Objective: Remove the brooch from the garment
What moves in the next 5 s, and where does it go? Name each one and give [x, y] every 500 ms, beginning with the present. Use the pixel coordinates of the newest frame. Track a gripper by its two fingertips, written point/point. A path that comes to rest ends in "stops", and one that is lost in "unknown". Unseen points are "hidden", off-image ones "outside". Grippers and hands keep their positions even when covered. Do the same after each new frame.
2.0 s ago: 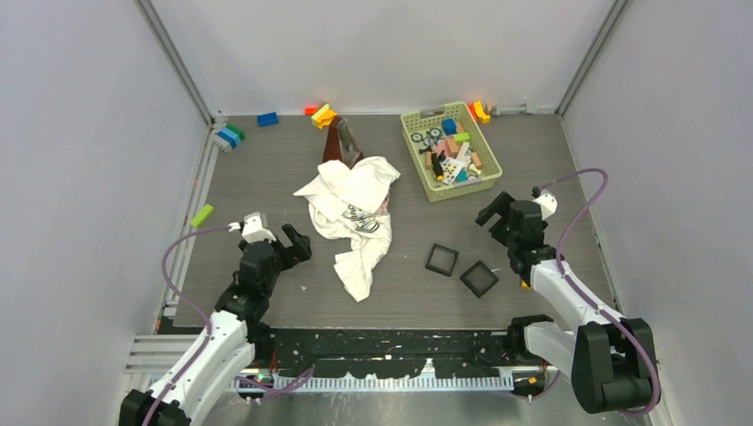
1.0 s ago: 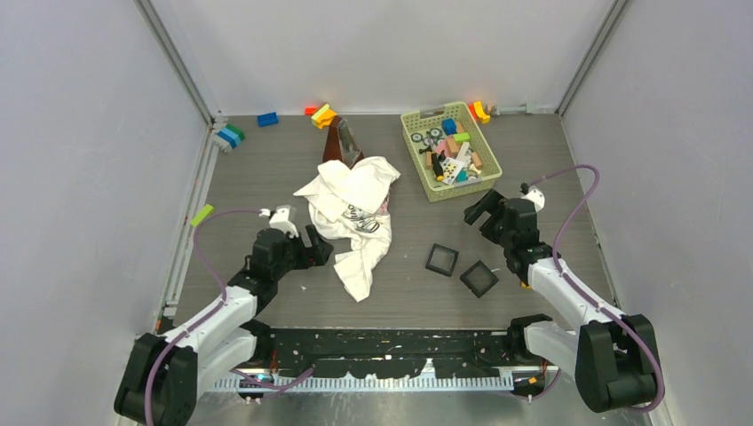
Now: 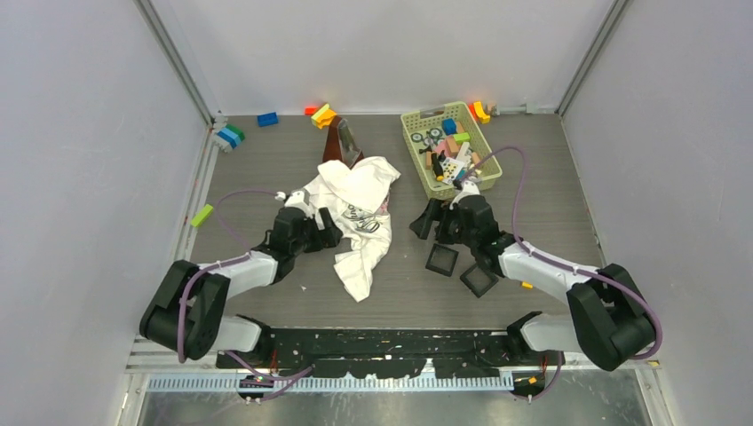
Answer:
white floral T-shirt: [354, 218] [354, 218] [355, 213] [357, 209] [352, 216] [343, 245] [341, 253] [340, 253] [334, 252] [321, 252] [323, 252]
small round brooch: hidden hidden hidden hidden hidden [380, 288] [380, 288] [378, 289] [363, 293] [345, 297] [345, 296]
robot's left gripper: [316, 236]/[340, 231] [324, 224]/[329, 222] [321, 218]/[322, 218] [342, 208]/[343, 208] [302, 210]/[302, 209] [294, 263]/[305, 256] [291, 268]/[310, 255] [299, 261]/[300, 260] [283, 240]/[283, 240] [287, 245]/[288, 245] [293, 252]/[294, 252]
robot's right gripper: [412, 225]/[436, 228] [374, 245]/[395, 239] [383, 240]/[390, 238] [406, 218]/[406, 218] [416, 233]/[416, 233] [385, 304]/[400, 296] [379, 247]/[408, 243] [362, 248]/[367, 248] [416, 217]/[418, 218] [383, 231]/[409, 233] [336, 230]/[354, 231]

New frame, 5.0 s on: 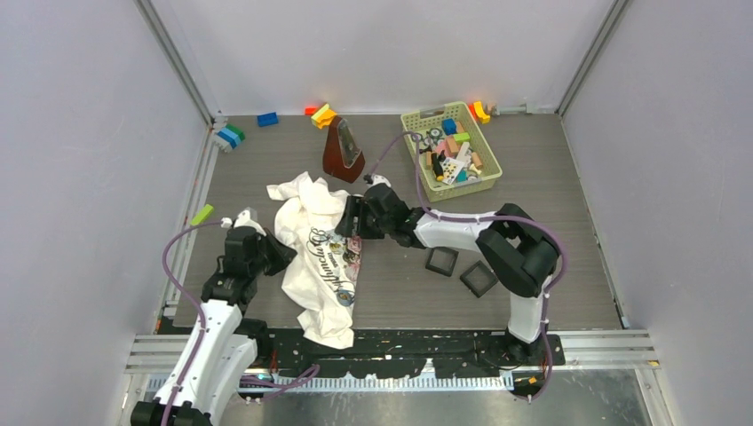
white floral T-shirt: [321, 252] [339, 254] [360, 226] [305, 244] [290, 248] [283, 249] [317, 243] [301, 247] [288, 251] stops
small round brooch: [345, 297] [352, 292] [365, 279] hidden hidden hidden hidden hidden hidden hidden hidden
robot's left gripper: [293, 252]/[294, 251] [293, 248]/[294, 247] [267, 194]/[268, 194] [266, 201]/[267, 201] [276, 206]/[277, 205] [273, 204]/[274, 204] [262, 197]/[263, 196] [236, 186]/[238, 186] [241, 200]/[243, 199] [244, 212]/[246, 212] [245, 215]/[247, 214]
robot's right gripper: [337, 230]/[358, 231] [368, 222]/[368, 222] [438, 218]/[438, 218] [427, 239]/[459, 240] [353, 245]/[384, 240] [293, 259]/[307, 255] [355, 232]/[357, 232] [446, 197]/[449, 198] [407, 216]/[430, 217] [348, 228]/[367, 227] [313, 231]/[330, 229]

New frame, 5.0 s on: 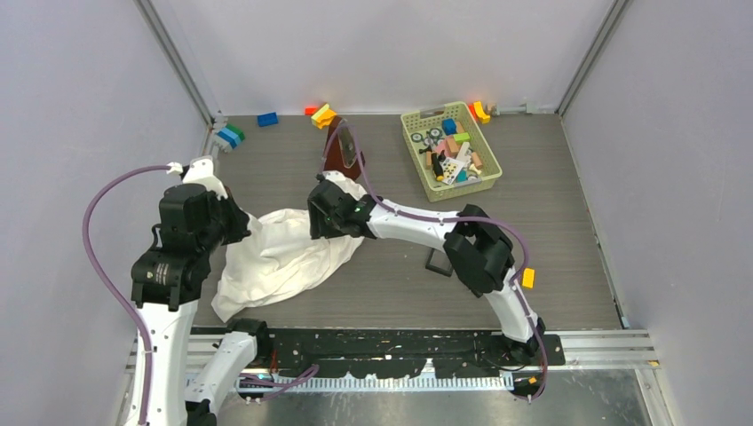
white floral T-shirt: [288, 251] [299, 243] [331, 228] [360, 237] [369, 232] [370, 228] [369, 227] [369, 226] [369, 226] [371, 227] [374, 231]
robot's left gripper: [245, 215]/[247, 215] [247, 212]/[249, 211] [233, 187]/[234, 186] [185, 190]/[187, 189] [274, 156]/[275, 155] [268, 179]/[301, 167] [272, 251]/[301, 232] [277, 273]/[299, 252] [281, 279]/[294, 265] [282, 264]/[283, 263] [237, 238]/[238, 237]
robot's right gripper: [313, 232]/[331, 229] [340, 223]/[340, 223] [426, 156]/[426, 156] [503, 179]/[503, 179] [463, 178]/[464, 179] [425, 192]/[453, 198] [346, 249]/[369, 242] [329, 263]/[347, 256] [340, 255]/[341, 254] [365, 209]/[366, 209] [433, 161]/[434, 161]

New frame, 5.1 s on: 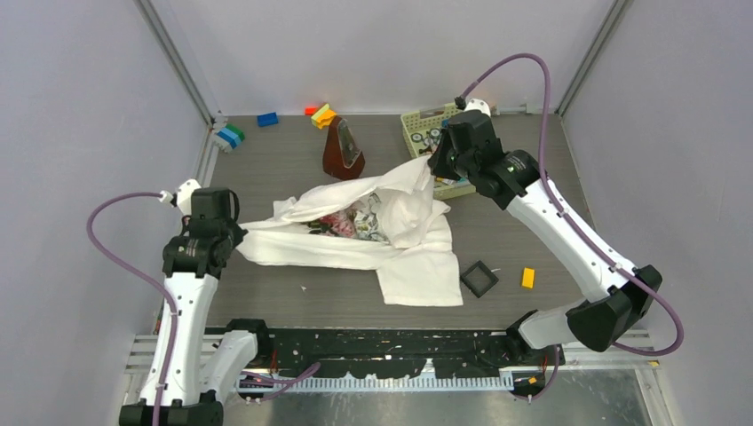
white floral T-shirt: [374, 232] [363, 236] [354, 239] [348, 241] stops
black square box: hidden hidden hidden [420, 284] [420, 284] hidden hidden [420, 284] [420, 284] [420, 284] [437, 269]
robot's left gripper: [230, 235]/[231, 234] [201, 238]/[203, 237] [210, 236]/[211, 235] [243, 229]/[272, 216] [304, 223]/[327, 216] [322, 209]/[342, 200] [319, 209]/[340, 202] [332, 235]/[362, 240] [323, 303]/[354, 310] [333, 309]/[354, 312] [340, 306]/[341, 307]
robot's right gripper: [433, 162]/[433, 162] [448, 140]/[449, 140] [414, 92]/[435, 98] [402, 222]/[426, 222] [388, 266]/[403, 263] [366, 308]/[370, 306] [348, 306]/[363, 300] [437, 272]/[450, 273] [427, 277]/[437, 278] [429, 282]/[433, 283] [452, 268]/[453, 269]

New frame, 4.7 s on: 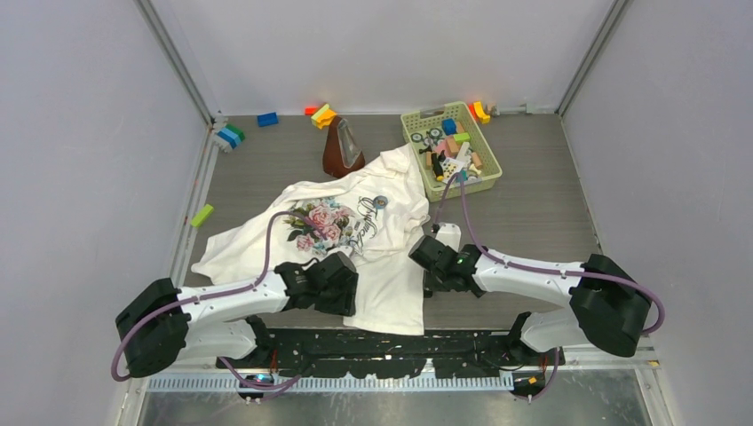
white floral T-shirt: [345, 245] [343, 245] [341, 246] [340, 252] [340, 255] [345, 260] [346, 261] [346, 261] [348, 262] [351, 264] [353, 265]
black square box: [420, 284] [445, 263] [467, 245] hidden [467, 245] hidden [467, 245] stops
robot's left gripper: [338, 308]/[354, 310] [337, 307]/[338, 307] [343, 329]/[344, 329] [340, 293]/[364, 299] [316, 237]/[343, 235] [307, 214]/[333, 209] [302, 221]/[309, 219] [299, 223]/[302, 222] [337, 214]/[351, 214] [342, 213]/[363, 215] [365, 212]/[382, 215]
robot's right gripper: [431, 282]/[432, 282] [465, 264]/[466, 264] [464, 233]/[480, 241] [413, 265]/[426, 266] [416, 282]/[416, 282] [438, 298]/[449, 299] [422, 229]/[446, 234] [425, 222]/[439, 226] [426, 214]/[427, 214] [418, 205]/[418, 205] [416, 202]/[416, 202]

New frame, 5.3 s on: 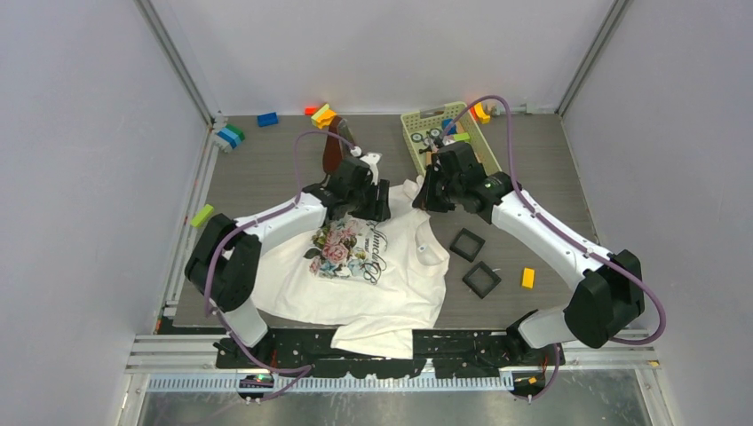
robot's left gripper: [372, 211]/[389, 214] [378, 214]/[378, 214] [374, 211]/[375, 211] [374, 217]/[374, 217] [374, 218]/[375, 218] [372, 221]/[378, 221] [376, 223]/[378, 223] stops
robot's right gripper: [415, 205]/[415, 205] [419, 206]/[419, 206] [420, 207]/[420, 207] [418, 218]/[419, 218] [418, 225]/[418, 225] [417, 225]/[417, 225] [417, 225]/[417, 225] [424, 218]/[424, 218] [421, 210]/[421, 210] stops

